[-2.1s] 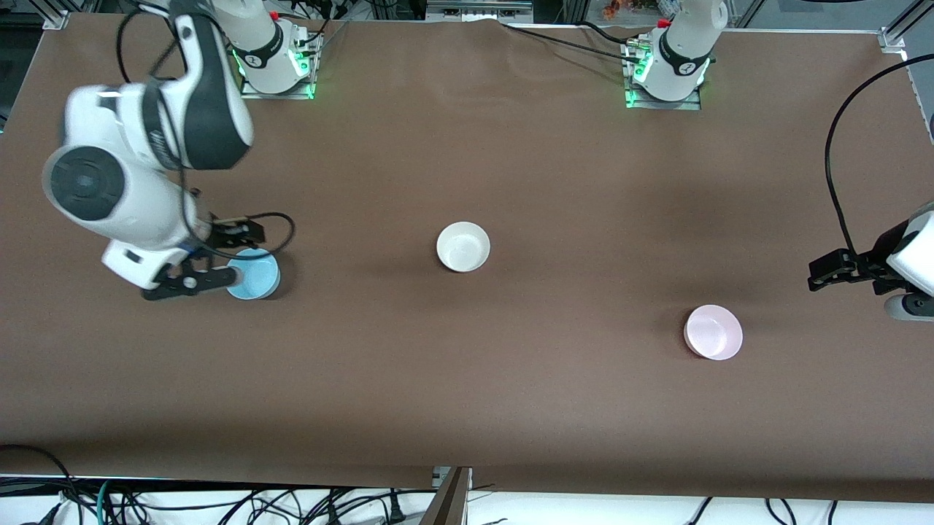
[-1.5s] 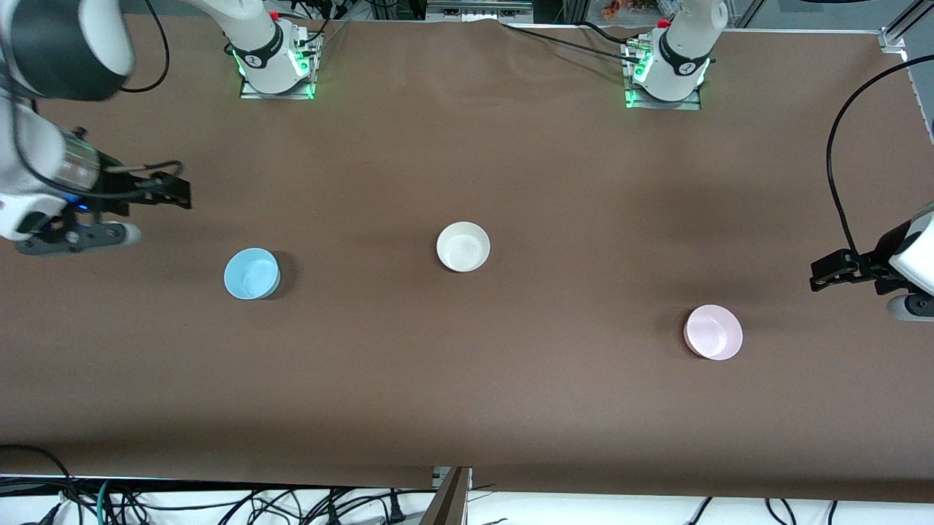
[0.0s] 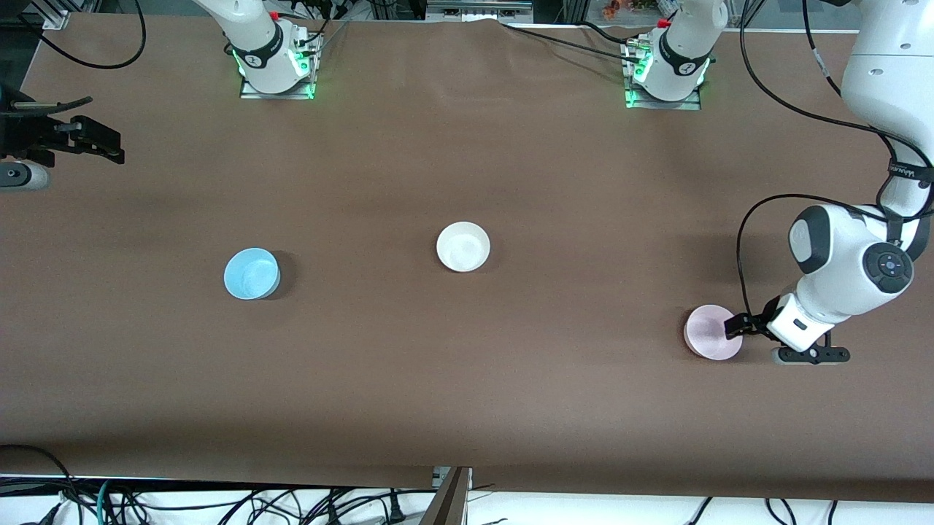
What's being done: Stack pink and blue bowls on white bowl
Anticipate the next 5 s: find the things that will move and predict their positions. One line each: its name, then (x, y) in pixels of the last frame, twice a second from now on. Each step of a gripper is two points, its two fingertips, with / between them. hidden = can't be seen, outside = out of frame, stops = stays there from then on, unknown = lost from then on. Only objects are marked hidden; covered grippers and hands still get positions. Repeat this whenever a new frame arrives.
pink bowl: (714, 332) (714, 332) (714, 332) (700, 332) (670, 328) (588, 296) (544, 256) (503, 224) (481, 220) (460, 238) (462, 243)
robot's left gripper: (729, 336)/(769, 335) (725, 335)/(759, 334) (734, 334)/(738, 334) (739, 340)/(740, 340) (692, 324)/(693, 323) (607, 286)/(608, 285) (565, 245)/(566, 245) (521, 213)/(522, 212) (501, 209)/(502, 209) (479, 225)/(479, 224) (480, 228)/(481, 227)
robot's right gripper: (55, 161)/(119, 158) (56, 163)/(120, 160) (56, 163)/(120, 160) (66, 173)/(128, 171) (78, 197)/(136, 196) (117, 245)/(169, 243) (165, 282)/(210, 280) (185, 288)/(222, 284) (195, 290)/(230, 284) (209, 287)/(235, 282) (221, 284)/(232, 282)

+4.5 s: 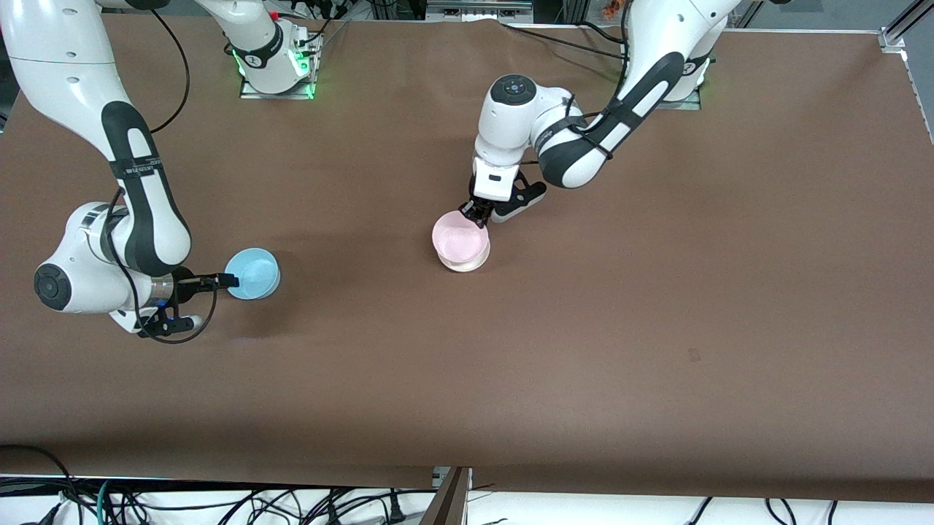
blue bowl: (251, 274) (251, 274) (259, 278) (264, 279) (288, 275) (318, 270) (369, 269) (424, 260) (451, 254) (458, 251) (459, 250)
robot's left gripper: (479, 225)/(479, 224) (480, 228)/(481, 227) (483, 232)/(484, 231) (475, 239)/(488, 231) (481, 240)/(483, 239) (485, 243)/(485, 242) (505, 277)/(505, 277) (560, 288)/(561, 287) (684, 297)/(684, 297) (750, 284)/(755, 282) (776, 265)/(786, 263)
robot's right gripper: (209, 287)/(235, 282) (221, 284)/(232, 282) (233, 283)/(233, 283) (237, 282)/(238, 282) (258, 281)/(259, 281) (293, 273)/(294, 273) (336, 267)/(336, 267) (407, 256)/(407, 256) (424, 251)/(425, 251) (434, 246)/(434, 246) (434, 246)/(435, 246)

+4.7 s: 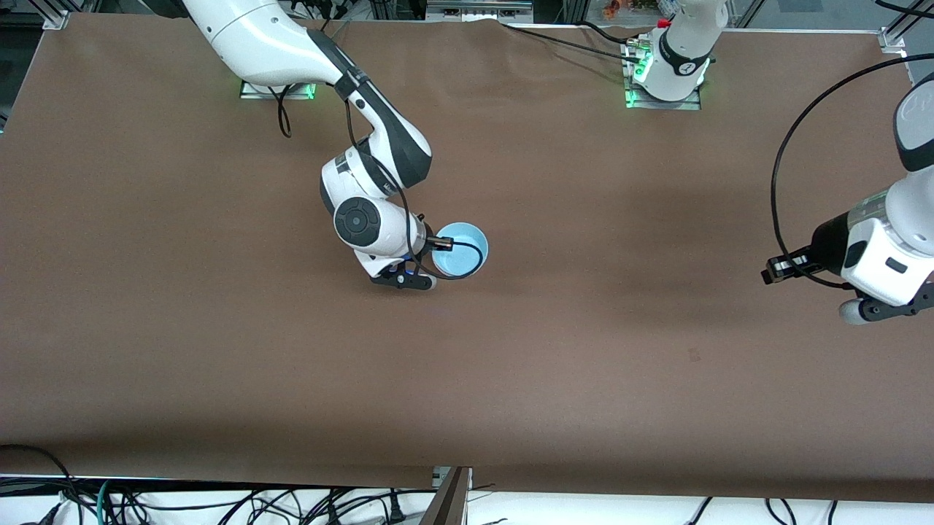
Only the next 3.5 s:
robot's left gripper: (764, 277)/(771, 275) (779, 259)/(791, 258) (766, 252)/(794, 250) (779, 246)/(825, 245) (783, 216)/(842, 215) (765, 218)/(822, 219) (765, 239)/(819, 241) (780, 250)/(834, 251)
robot's right gripper: (435, 246)/(435, 246) (434, 246)/(434, 246) (433, 249)/(434, 249) (428, 250)/(441, 252) (395, 258)/(434, 262) (308, 275)/(352, 270) (226, 252)/(278, 246) (101, 200)/(164, 200)

